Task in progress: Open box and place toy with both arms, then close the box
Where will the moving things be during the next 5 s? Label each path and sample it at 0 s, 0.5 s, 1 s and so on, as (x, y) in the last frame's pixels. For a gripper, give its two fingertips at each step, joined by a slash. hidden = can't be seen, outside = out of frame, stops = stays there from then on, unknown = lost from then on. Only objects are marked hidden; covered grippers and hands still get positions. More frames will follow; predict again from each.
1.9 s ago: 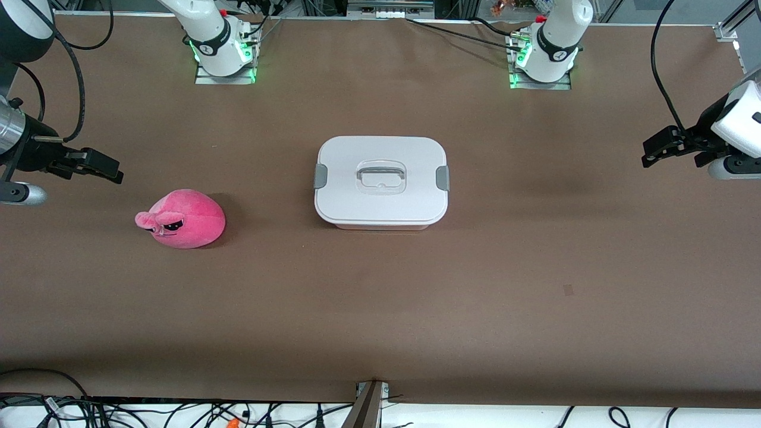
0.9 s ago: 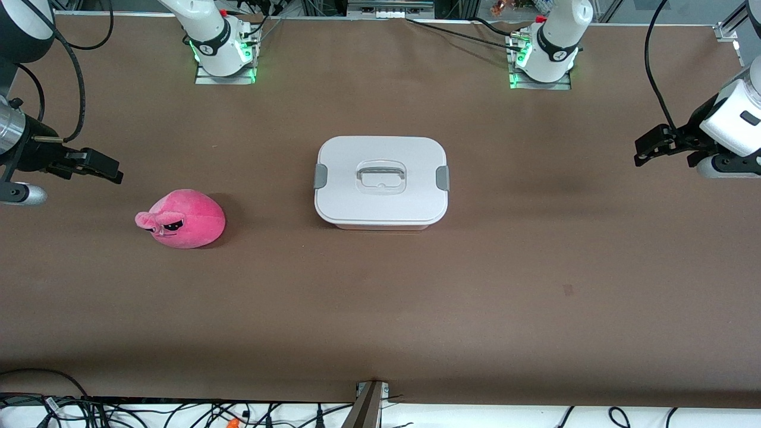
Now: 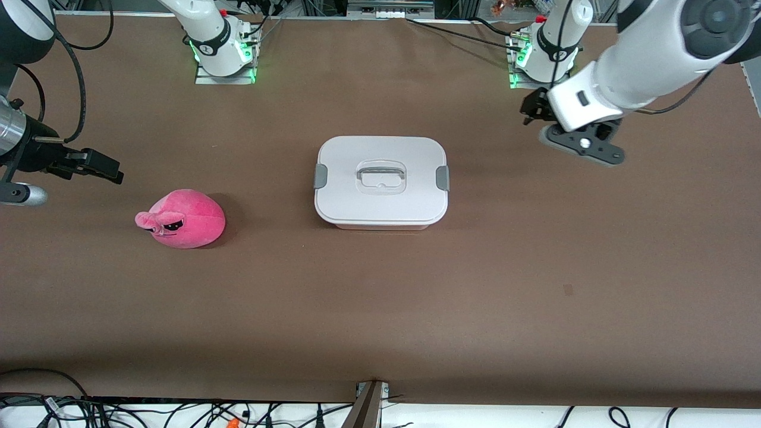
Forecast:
white box lid with handle: (382, 180) (382, 180) (382, 180) (382, 180) (382, 180) (382, 180) (381, 183) (442, 178) (510, 172) (575, 169) (618, 176)
pink plush toy: (183, 219) (183, 219) (183, 219) (183, 219) (183, 219) (183, 219) (183, 219) (184, 221) (186, 224) (189, 220) (230, 189)
robot's left gripper: (525, 120)/(567, 136) (442, 112)/(473, 141) (403, 149)/(417, 183) (386, 151)/(394, 182) (388, 162)/(394, 182) (389, 172)/(390, 175) (389, 172)/(389, 174) (417, 143)/(418, 146) (502, 139)/(505, 141) (585, 160)/(588, 163) (642, 172)/(644, 175)
robot's right gripper: (73, 175)/(119, 179) (73, 175)/(119, 179) (74, 175)/(119, 179) (90, 182)/(134, 185) (119, 207)/(160, 206) (143, 217)/(180, 211) (146, 216)/(182, 209) (150, 216)/(186, 209) (161, 215)/(181, 211) (163, 213)/(167, 212) (210, 168)/(213, 168)

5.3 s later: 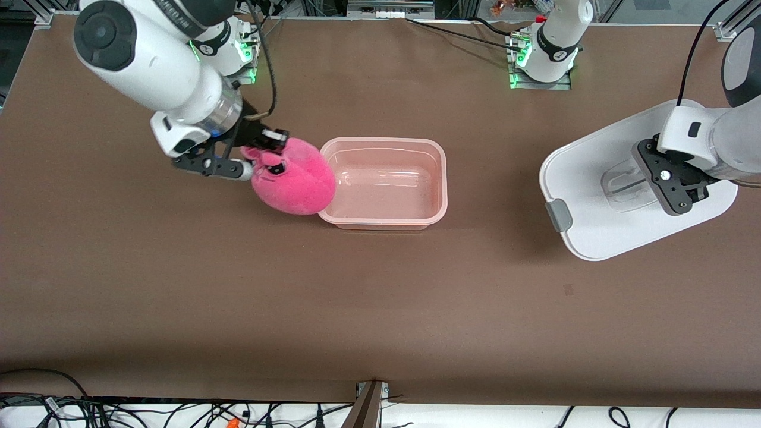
white box lid with handle: (639, 180) (631, 180) (631, 180) (631, 180) (631, 180) (619, 179) (573, 176) (486, 179) (447, 180) (411, 180) (384, 182)
pink plush toy: (291, 176) (376, 170) (373, 175) (371, 180) (369, 184) (373, 187) (371, 187) (371, 187) hidden hidden hidden
robot's left gripper: (653, 175)/(655, 178) (646, 175)/(648, 178) (646, 175)/(648, 178) (646, 175)/(648, 178) (646, 175)/(648, 178) (644, 175)/(646, 178) (585, 166)/(586, 169) (493, 174)/(493, 177) (409, 166)/(408, 168) (395, 174)/(395, 176) (393, 175)/(393, 177)
robot's right gripper: (274, 151)/(277, 152) (356, 137)/(360, 138) (391, 139)/(393, 141) (388, 143)/(390, 145) (349, 148)/(364, 162) (285, 166)/(308, 182) (190, 201)/(229, 198) (91, 207)/(138, 199) (74, 192)/(121, 185) stops

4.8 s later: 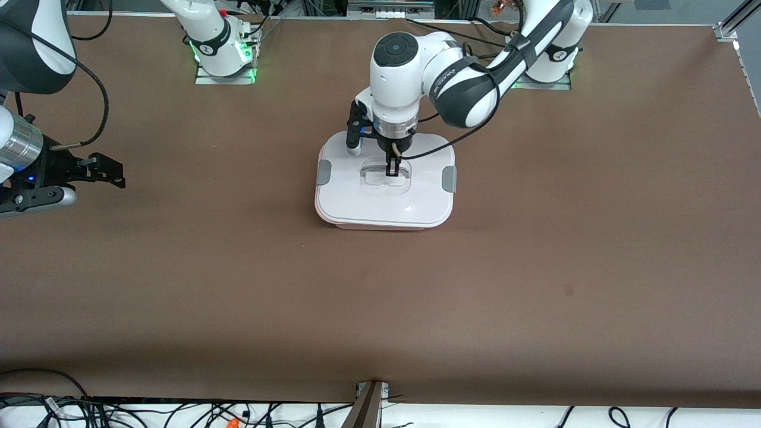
robot's left gripper: (394, 172)/(394, 174) (389, 176)/(389, 178) (391, 175)/(391, 178) (392, 174)/(392, 176) (392, 172)/(392, 174) (408, 156)/(408, 177) (431, 141)/(442, 175) (533, 165)/(567, 199) (619, 178)/(663, 207) (661, 168)/(709, 179) (643, 150)/(690, 157)

